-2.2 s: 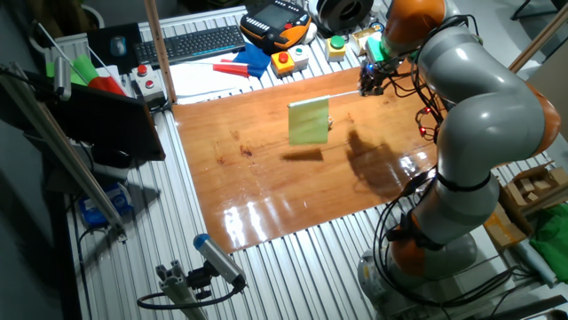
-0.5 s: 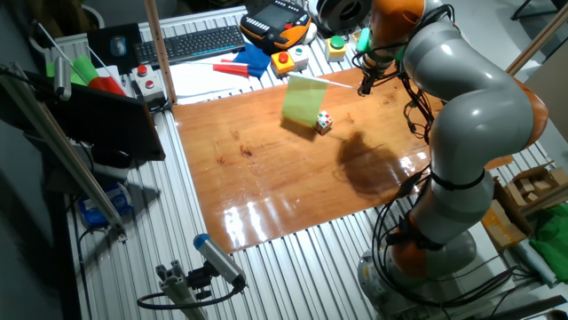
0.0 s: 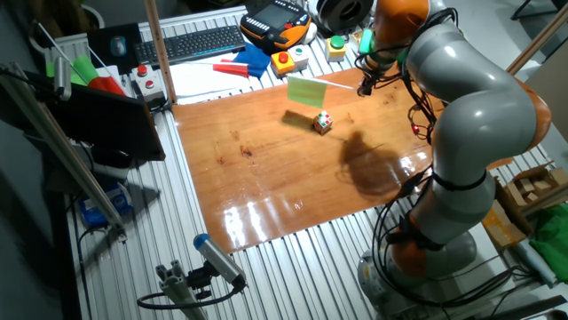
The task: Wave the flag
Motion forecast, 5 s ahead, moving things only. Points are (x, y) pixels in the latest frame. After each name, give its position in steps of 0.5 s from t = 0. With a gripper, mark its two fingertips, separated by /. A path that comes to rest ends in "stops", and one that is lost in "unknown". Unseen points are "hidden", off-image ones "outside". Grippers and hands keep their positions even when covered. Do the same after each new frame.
green flag on white stick: (308, 91) (305, 98) (307, 105) (307, 111) (309, 118) (313, 125) (320, 130) (328, 136) (333, 141) stops

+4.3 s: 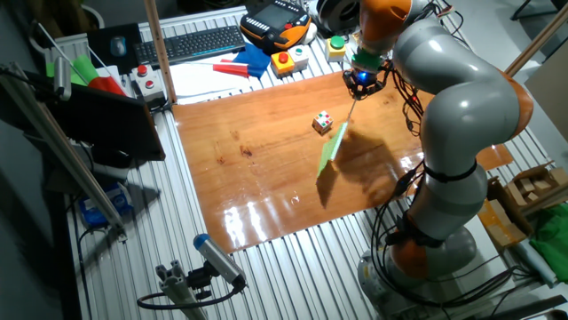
green flag on white stick: (335, 143) (332, 142) (330, 141) (321, 139) (315, 136) (314, 136) (312, 135) (305, 127) (303, 120) (300, 115) (298, 114)

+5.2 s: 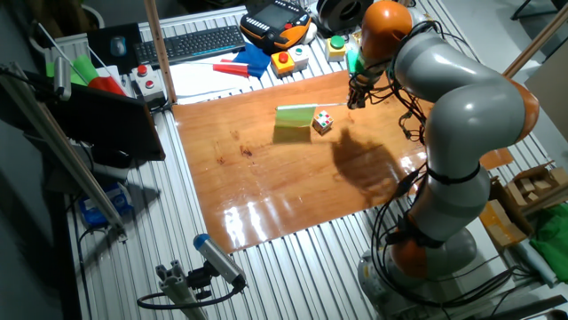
green flag on white stick: (297, 115) (297, 122) (297, 129) (298, 135) (300, 137) (303, 141) (306, 144) stops
gripper: (349, 105)/(349, 106) (345, 108)/(345, 109) (342, 109)/(342, 110) (341, 109)/(342, 110) (343, 112)/(343, 113) (342, 113)/(343, 113) (339, 111)/(346, 116) (344, 107)/(351, 112) (351, 105)/(351, 105) (357, 99)/(357, 99) (365, 93)/(365, 93)

